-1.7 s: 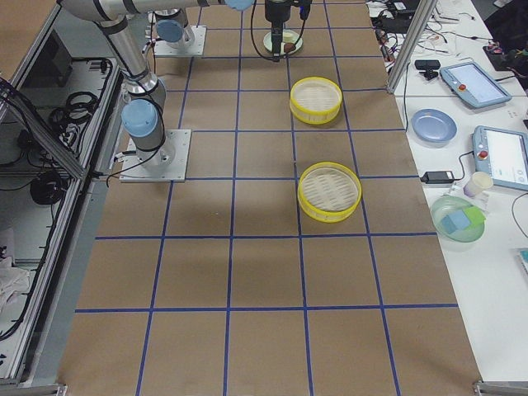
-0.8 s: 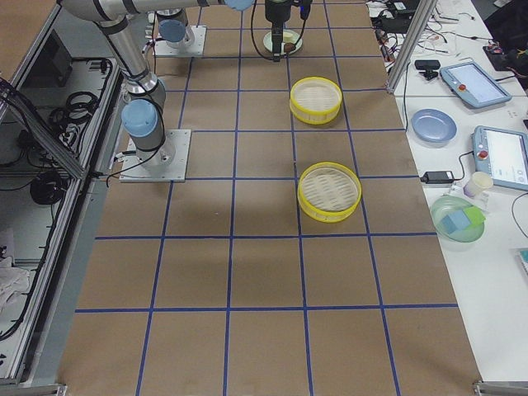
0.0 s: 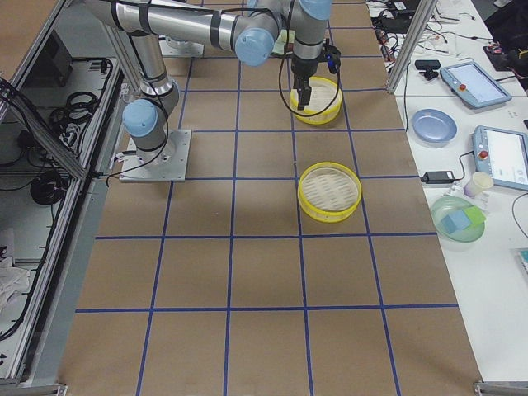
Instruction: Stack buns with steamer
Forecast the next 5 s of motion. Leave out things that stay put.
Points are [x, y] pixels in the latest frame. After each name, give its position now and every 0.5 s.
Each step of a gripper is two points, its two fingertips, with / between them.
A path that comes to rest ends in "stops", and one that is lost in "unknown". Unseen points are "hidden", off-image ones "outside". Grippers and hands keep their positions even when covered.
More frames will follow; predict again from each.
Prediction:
yellow steamer basket: [329, 192] [329, 192] [329, 192] [329, 192] [327, 194] [325, 197] [323, 193] [322, 181] [322, 162] [323, 141] [323, 123]
pale yellow bun: [286, 37] [286, 37] [286, 37] [286, 37] [296, 34] [310, 30] [320, 38] [326, 61] hidden hidden hidden
left gripper: [301, 110]/[304, 105] [314, 161]/[318, 156] [323, 195]/[326, 189] [328, 218]/[330, 210] [330, 226]/[331, 218] [331, 225]/[331, 220] [330, 219]/[330, 215] [329, 207]/[329, 203] [326, 186]/[327, 182] [324, 163]/[325, 159] [321, 143]/[322, 138]
right gripper: outside [282, 32]/[285, 26] [282, 35]/[284, 29] [282, 38]/[284, 33] [292, 37]/[293, 32] [306, 32]/[307, 27] [316, 40]/[317, 35] [321, 63]/[322, 58] [320, 73]/[321, 68] [316, 80]/[317, 75] [312, 73]/[313, 68]

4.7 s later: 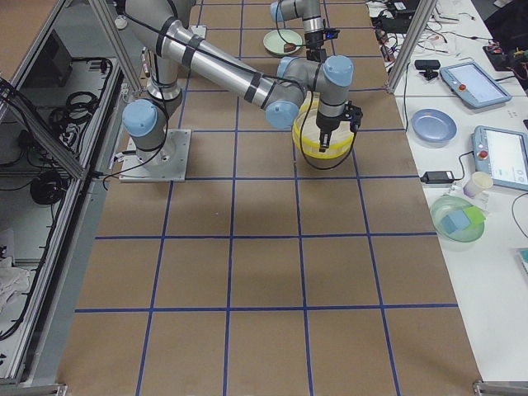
yellow steamer basket: [323, 132] [322, 116] [321, 101] [320, 89] stops
left gripper: [323, 153]/[324, 148] [319, 135]/[321, 130] [316, 116]/[318, 112] [313, 103]/[315, 98] [312, 104]/[314, 100] [311, 106]/[313, 101] [312, 106]/[314, 101] [313, 106]/[314, 101] [314, 106]/[315, 101] [314, 107]/[316, 100] [310, 103]/[312, 96]
right gripper: [314, 82]/[316, 78] [309, 65]/[311, 60] [304, 48]/[305, 43] [299, 36]/[300, 31] [295, 42]/[296, 37] [290, 49]/[292, 44] [297, 44]/[299, 39] [304, 39]/[306, 34] [310, 36]/[312, 31] [315, 41]/[316, 36] [317, 46]/[319, 42]

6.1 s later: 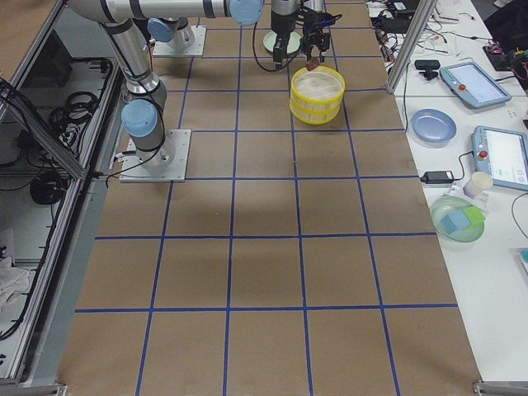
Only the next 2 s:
brown bun: [313, 64] [315, 74] [316, 84] stops
right gripper: [309, 62]/[320, 60] [311, 49]/[322, 49] [314, 37]/[324, 38] outside outside

